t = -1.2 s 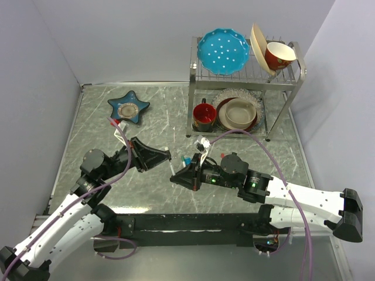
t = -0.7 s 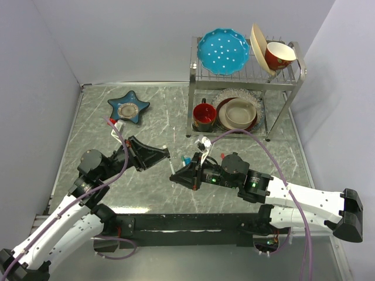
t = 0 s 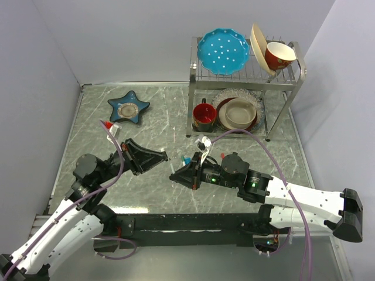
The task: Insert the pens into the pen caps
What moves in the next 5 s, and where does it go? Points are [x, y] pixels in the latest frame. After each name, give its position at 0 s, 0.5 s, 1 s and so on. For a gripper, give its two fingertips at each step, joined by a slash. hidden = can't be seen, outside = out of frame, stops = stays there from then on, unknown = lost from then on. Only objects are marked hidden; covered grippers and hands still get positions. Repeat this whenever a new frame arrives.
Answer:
white pen: [173, 173] [172, 173] [172, 173] [172, 172] [172, 172] [171, 173] [171, 173] [170, 170] [170, 171] [171, 169] [173, 162]
robot's left gripper: [166, 155]/[166, 155] [168, 154]/[168, 155] [167, 154]/[168, 154] [167, 152]/[167, 152] [167, 152]/[167, 153] [167, 155]/[167, 155] [166, 159]/[167, 160] [165, 157]/[167, 164] [167, 151]/[168, 154] [168, 153]/[168, 153] [167, 145]/[168, 145]
robot's right gripper: [171, 175]/[171, 175] [170, 176]/[170, 175] [169, 176]/[170, 175] [169, 176]/[170, 175] [169, 176]/[170, 175] [168, 176]/[169, 176] [169, 177]/[169, 176] [168, 174]/[168, 173] [167, 176]/[168, 175] [170, 172]/[170, 172] [171, 161]/[172, 161]

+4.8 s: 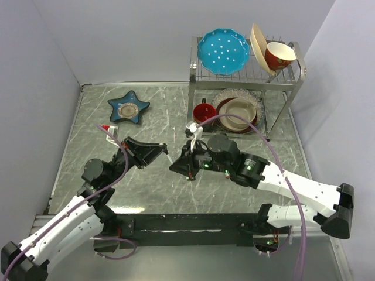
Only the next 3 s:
white pen: [172, 164] [174, 160] [174, 156] [168, 158] [164, 167] stops
black pen cap: [164, 149] [168, 148] [170, 146] [166, 147] [163, 158] [164, 160] [165, 161]
robot's left gripper: [167, 147]/[167, 147] [169, 144]/[169, 144] [176, 146]/[176, 146] [167, 142]/[167, 142] [162, 157]/[165, 157] [157, 147]/[175, 146] [160, 137]/[171, 148]
robot's right gripper: [170, 164]/[171, 164] [172, 161]/[173, 160] [174, 158]/[181, 152] [197, 171]/[207, 161] [198, 171]/[210, 163] [204, 164]/[218, 159] [214, 147]/[230, 145]

